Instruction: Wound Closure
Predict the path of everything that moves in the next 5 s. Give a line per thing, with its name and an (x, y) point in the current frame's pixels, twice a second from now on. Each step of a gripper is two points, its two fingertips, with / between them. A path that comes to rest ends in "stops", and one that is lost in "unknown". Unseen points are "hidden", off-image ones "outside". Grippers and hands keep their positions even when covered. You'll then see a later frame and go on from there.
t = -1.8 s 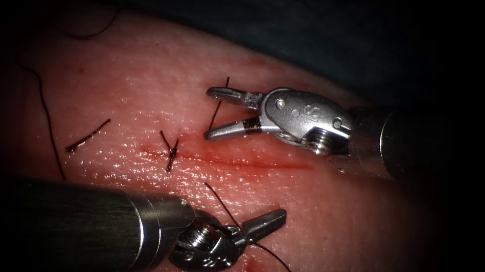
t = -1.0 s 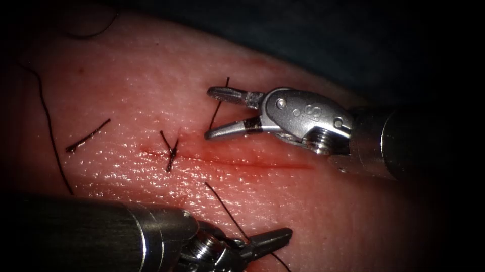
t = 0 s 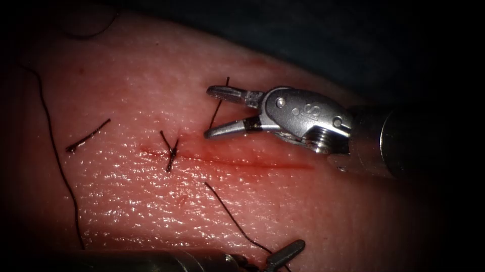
black suture thread: (219, 199) (219, 199) (219, 199) (219, 199) (214, 202) (201, 202) (199, 197) (200, 191) (198, 191) (199, 191) (212, 180)
left gripper: (302, 243)/(298, 271) (304, 250)/(300, 270) (305, 256)/(302, 268) (306, 262)/(305, 267) (295, 252)/(294, 257) (264, 227)/(263, 232) (251, 212)/(249, 217) (244, 201)/(243, 207) (243, 200)/(241, 206) (241, 200)/(239, 206) (241, 183)/(232, 220)
right gripper: (208, 90)/(205, 134) (208, 90)/(205, 135) (208, 91)/(205, 135) (208, 91)/(205, 136) (208, 94)/(208, 141) (209, 109)/(218, 157) (192, 127)/(208, 174) (171, 145)/(193, 189) (155, 160)/(186, 197) (155, 170)/(171, 189) (169, 158)/(173, 166)

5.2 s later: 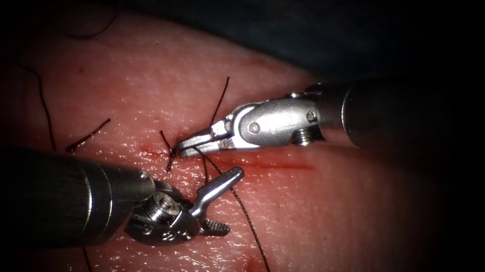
black suture thread: (220, 172) (229, 161) (226, 157) (229, 156) (235, 153) (220, 151) (175, 150) (146, 145) (142, 136) (142, 116) (146, 105)
left gripper: (241, 172)/(228, 230) (252, 191)/(245, 228) (275, 230)/(270, 247) (296, 264)/(294, 271) outside outside outside (129, 195)/(129, 204) (129, 177)/(129, 186) (129, 163)/(129, 172) (132, 160)/(131, 168)
right gripper: (177, 147)/(180, 154) (185, 118)/(187, 127) (177, 107)/(180, 115) (175, 108)/(177, 116) (175, 109)/(177, 117) (179, 113)/(181, 122) (192, 123)/(194, 131) (203, 136)/(204, 145) (211, 153)/(213, 164) (237, 151)/(241, 189) (257, 136)/(261, 181)

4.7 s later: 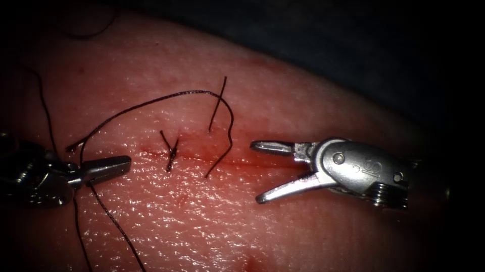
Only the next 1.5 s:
left gripper: (130, 159)/(129, 168) (133, 160)/(133, 169) (137, 162)/(136, 170) (141, 163)/(140, 172)
right gripper: (252, 145)/(257, 199) (260, 130)/(264, 169) (269, 115)/(271, 139) (278, 100)/(278, 109)

